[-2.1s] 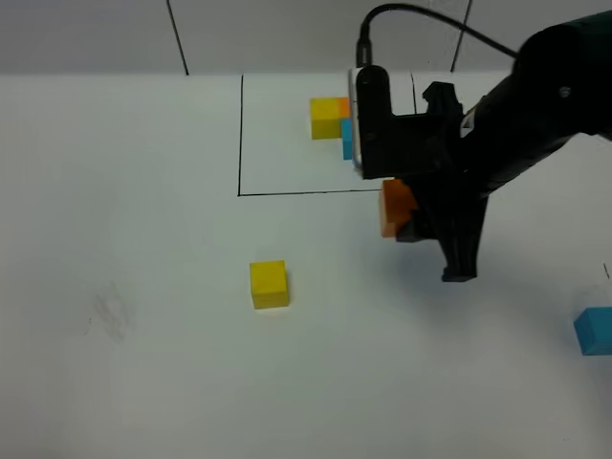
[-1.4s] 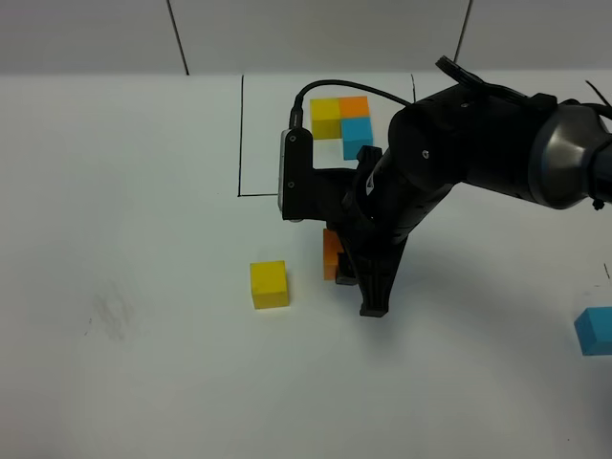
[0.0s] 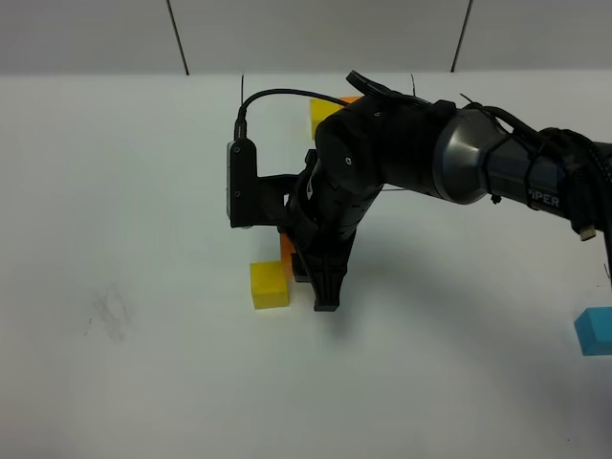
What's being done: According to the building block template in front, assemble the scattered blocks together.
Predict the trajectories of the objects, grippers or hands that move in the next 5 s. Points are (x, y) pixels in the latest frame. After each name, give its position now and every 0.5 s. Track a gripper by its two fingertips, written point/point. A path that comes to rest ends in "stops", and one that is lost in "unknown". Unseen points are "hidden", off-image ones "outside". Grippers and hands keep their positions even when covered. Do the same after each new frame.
orange cube: (300, 254) (303, 269) (304, 274) (305, 280) stops
black robot gripper: (302, 278)/(300, 237) (308, 292)/(305, 253) (308, 297)/(305, 258) (309, 302)/(306, 264) (309, 306)/(306, 268) (308, 308)/(305, 269) (307, 309)/(304, 266) (314, 313)/(310, 251) (342, 278)/(338, 222) (446, 273)/(459, 226) (547, 271)/(575, 233)

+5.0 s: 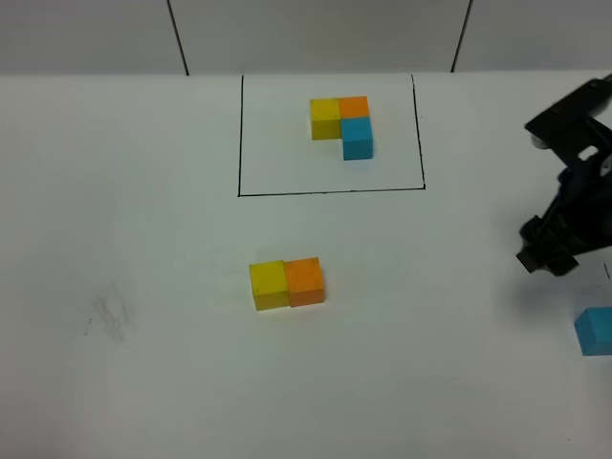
blue cube: (598, 331) (598, 331) hidden hidden hidden hidden (570, 303) (561, 276) (565, 246) (519, 252) (450, 272)
black robot gripper: (541, 268)/(570, 229) (590, 304)/(610, 267) (588, 323)/(610, 285) (586, 341)/(610, 304) (586, 354)/(609, 318) (584, 347)/(601, 309) (573, 337)/(575, 290) (573, 320)/(562, 266) (583, 294)/(568, 240) (539, 299)/(520, 249) (469, 313)/(446, 266)

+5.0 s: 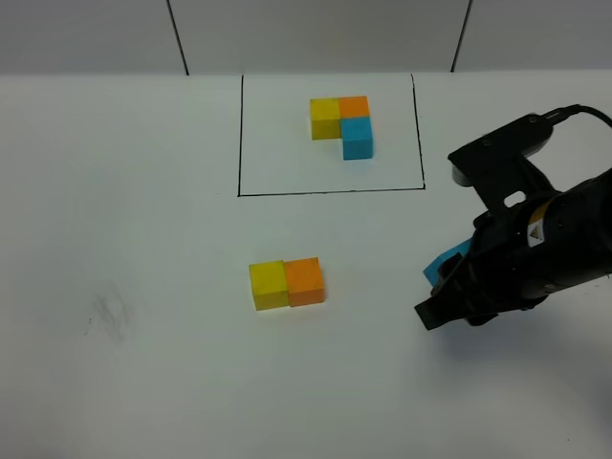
blue cube: (454, 270) (403, 295) (373, 307) (358, 309) hidden hidden hidden hidden hidden hidden hidden
black robot gripper: (473, 312)/(450, 264) (419, 333)/(397, 290) (384, 340)/(366, 297) (362, 337)/(351, 293) (355, 343)/(347, 299) (335, 349)/(333, 305) (308, 355)/(311, 311) (304, 353)/(310, 309) (305, 349)/(313, 307) (307, 346)/(315, 304) (304, 341)/(316, 300)

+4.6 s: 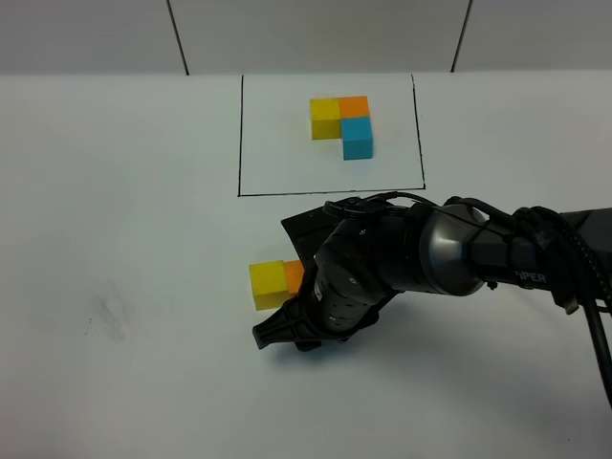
black robot gripper: (307, 345)/(316, 303) (303, 341)/(316, 299) (299, 336)/(316, 295) (300, 334)/(319, 292) (302, 333)/(322, 291) (303, 333)/(323, 291) (305, 337)/(326, 293) (295, 340)/(336, 291) (284, 343)/(346, 289) (315, 317)/(378, 265) (350, 289)/(411, 239)

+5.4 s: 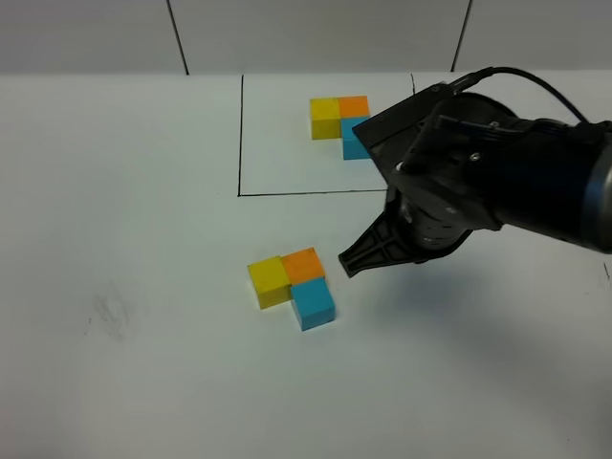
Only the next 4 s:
black robot gripper: (381, 264)/(440, 216) (508, 301)/(550, 257) (598, 361)/(610, 320) outside outside outside outside outside outside

